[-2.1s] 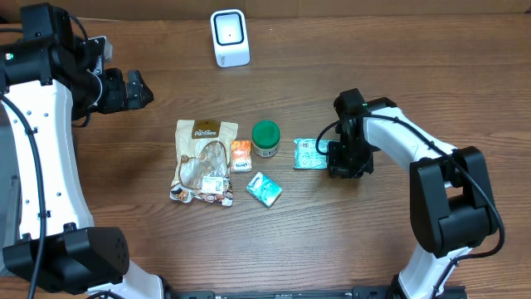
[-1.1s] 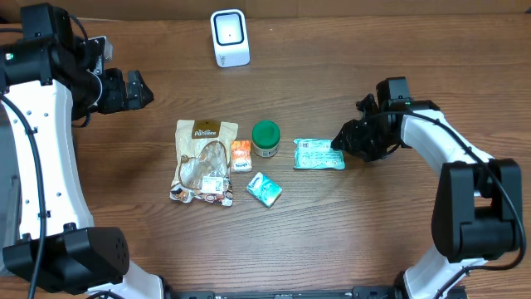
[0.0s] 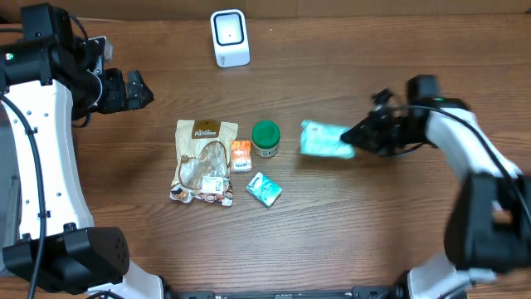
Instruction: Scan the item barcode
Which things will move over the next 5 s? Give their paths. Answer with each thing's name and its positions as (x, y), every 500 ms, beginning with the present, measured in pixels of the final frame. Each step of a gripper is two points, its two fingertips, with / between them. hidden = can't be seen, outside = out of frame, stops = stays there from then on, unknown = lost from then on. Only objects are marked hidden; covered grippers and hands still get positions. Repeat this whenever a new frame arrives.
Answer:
large teal wipes packet: (327, 140) (336, 125) (330, 108) (303, 42) hidden hidden (234, 2) (232, 3) (230, 5) (247, 13) (339, 44)
robot's right gripper: (344, 139)/(344, 139) (355, 127)/(355, 127) (354, 113)/(354, 113) (312, 24)/(312, 24) outside outside (237, 3)/(237, 3) (235, 12)/(235, 12) (234, 1)/(234, 0) (230, 7)/(230, 7) (358, 23)/(358, 22)

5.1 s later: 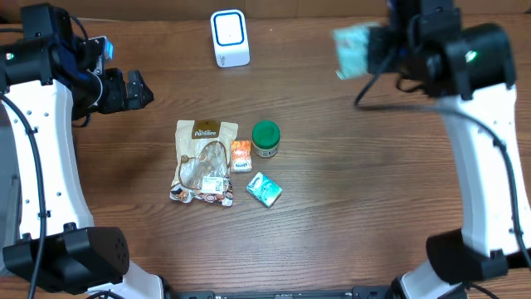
large teal wipes packet: (358, 51) (380, 82) (403, 112) (421, 137) hidden (421, 137) (421, 137) (421, 137) (421, 137) hidden hidden
small teal tissue pack: (264, 189) (264, 189) (264, 189) (264, 189) (264, 189) (264, 189) (263, 189) (263, 179) (277, 147) (302, 121) (311, 113)
robot's right gripper: (388, 50)/(388, 50) (432, 113)/(433, 113) (434, 133)/(443, 143) (392, 111)/(410, 120) (295, 164)/(311, 164) (275, 188)/(286, 189) (273, 192)/(282, 194) (275, 195)/(275, 195) (294, 153)/(294, 153) (327, 126)/(327, 126) (327, 125)/(327, 125)

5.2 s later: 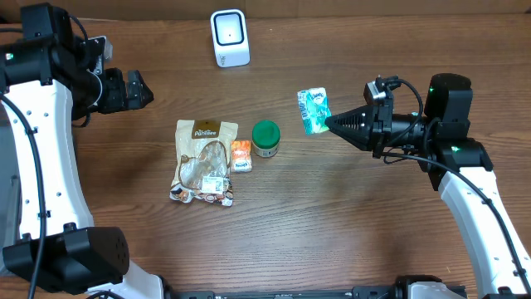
small teal tissue pack: (314, 110) (315, 100) (305, 101) (284, 84) (247, 23) (235, 12) (229, 16) hidden (300, 23) (326, 49) (369, 93)
robot's right gripper: (328, 125)/(328, 125) (329, 115)/(329, 115) (323, 112)/(323, 112) (303, 109)/(303, 109) (262, 27)/(262, 27) (239, 14)/(239, 13) (241, 26)/(241, 26) (242, 30)/(242, 30) (267, 8)/(267, 7) (396, 93)/(396, 93) (407, 140)/(407, 140)

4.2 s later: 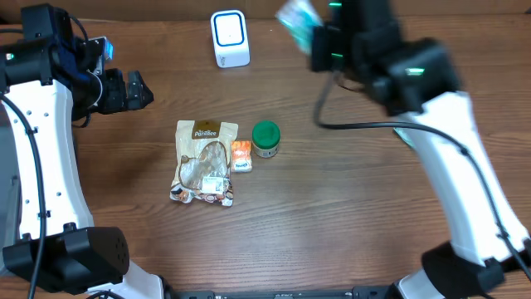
small teal tissue pack: (300, 23) (343, 67) (386, 110) (412, 134) (412, 130) (412, 125) hidden (412, 123) stops
jar with green lid: (265, 139) (265, 139) (265, 139) (265, 139) (265, 139) (265, 139) (265, 139) (265, 139) (266, 138) (271, 135) (279, 133)
robot's right gripper: (337, 47)/(337, 47) (401, 114)/(401, 114) (415, 150)/(415, 150) (420, 145)/(421, 145) (422, 126)/(422, 127) (415, 119)/(429, 131) (292, 107)/(330, 108) (254, 140)/(282, 116) (257, 144)/(273, 127) (270, 133)/(291, 128) (263, 123)/(300, 115)

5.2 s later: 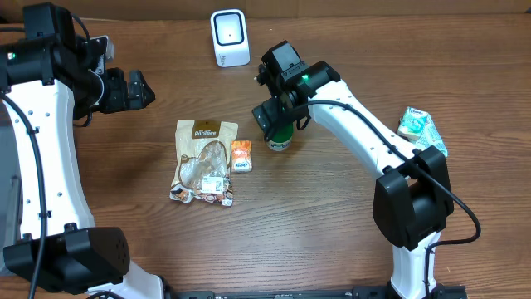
jar with green lid: (280, 133) (280, 133) (280, 135) (268, 108) (260, 85) (259, 78) (245, 47) (234, 10) stops
robot's right gripper: (264, 126)/(295, 105) (265, 137)/(287, 114) (276, 132)/(293, 120) (254, 106)/(270, 98) (298, 61)/(300, 57) (295, 65)/(296, 57) (237, 55)/(253, 36) (225, 18)/outside (234, 22)/outside (240, 23)/(240, 2) (238, 25)/(237, 4)

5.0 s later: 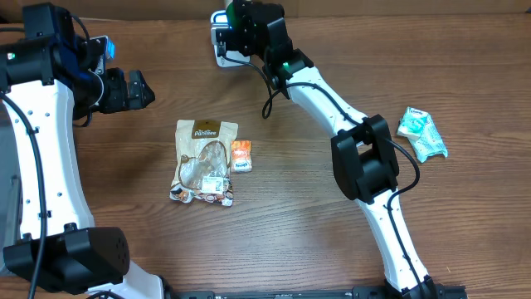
jar with green lid: (236, 8) (239, 8) (320, 78) (370, 111) (373, 100) (374, 106) stops
small orange packet: (241, 156) (241, 156) (241, 156) (241, 156) (241, 156) (241, 156) (241, 156) (241, 156) (241, 156) (241, 156) (253, 149)
robot's right gripper: (238, 25)/(237, 4) (251, 41)/(263, 16) (325, 112)/(340, 97) (365, 107)/(385, 100) (365, 93)/(385, 86) (359, 104)/(390, 94) (351, 80)/(387, 73) (270, 92)/(285, 89) (224, 155)/(224, 155) (230, 159)/(230, 159) (258, 168)/(258, 168)

